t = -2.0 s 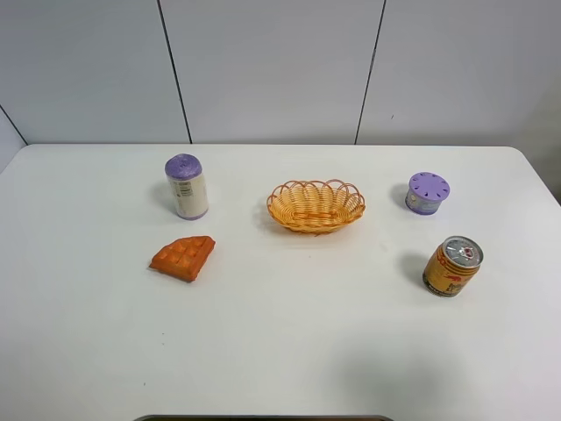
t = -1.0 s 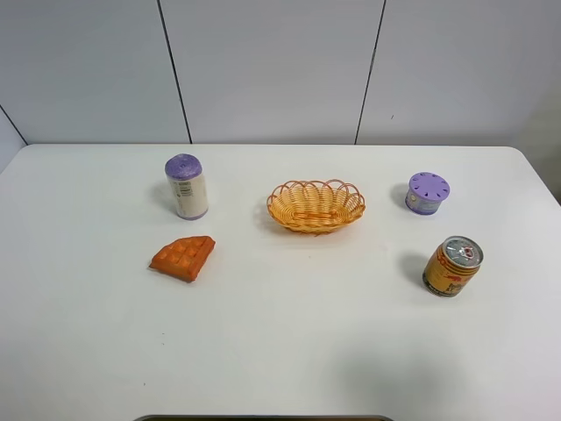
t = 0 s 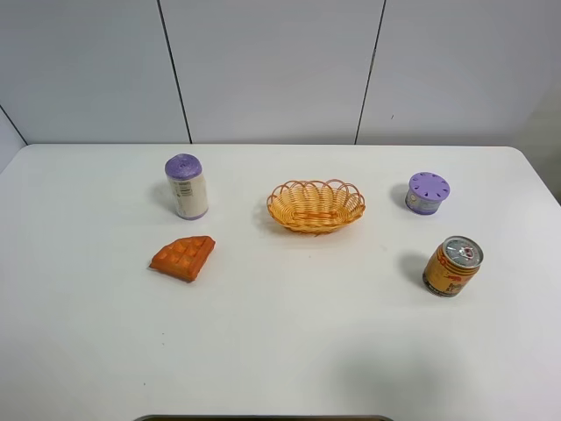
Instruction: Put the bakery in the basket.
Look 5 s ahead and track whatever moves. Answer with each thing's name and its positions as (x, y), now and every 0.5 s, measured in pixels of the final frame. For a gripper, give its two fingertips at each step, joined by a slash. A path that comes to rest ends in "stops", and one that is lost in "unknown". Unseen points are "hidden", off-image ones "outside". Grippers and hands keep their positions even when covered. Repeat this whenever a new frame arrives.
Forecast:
black robot gripper: outside outside outside (118, 178)/(162, 200) (146, 206)/(187, 228) (158, 226)/(199, 247) (164, 237)/(204, 259) (167, 244)/(206, 268) (170, 244)/(207, 268) (173, 245)/(203, 264) (174, 246)/(201, 263)

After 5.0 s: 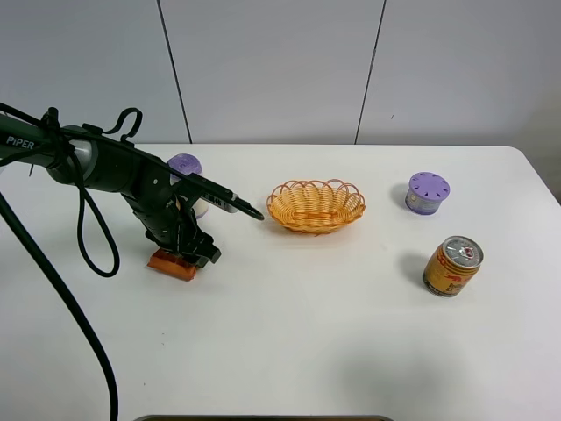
orange waffle wedge: (181, 257) (181, 257) (173, 247) (178, 217) (207, 159) (251, 119) (284, 124) (308, 147) (311, 170) (312, 184) (311, 193)
black robot gripper: (174, 246)/(201, 263) (174, 246)/(200, 263) (166, 236)/(194, 254) (171, 205)/(201, 221) (198, 146)/(231, 162) (241, 107)/(275, 122) (275, 112)/(307, 127) (299, 137)/(328, 153) (303, 161)/(330, 176) (304, 175)/(330, 190) (303, 184)/(329, 199)

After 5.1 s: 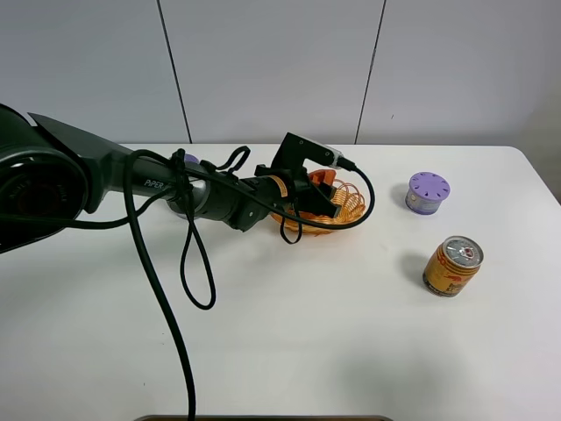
black robot gripper: (302, 186)/(329, 201) (296, 183)/(335, 204) (295, 182)/(338, 208) (293, 161)/(338, 187) (276, 126)/(324, 155) (200, 88)/(254, 121) (114, 54)/(175, 90) outside outside outside outside

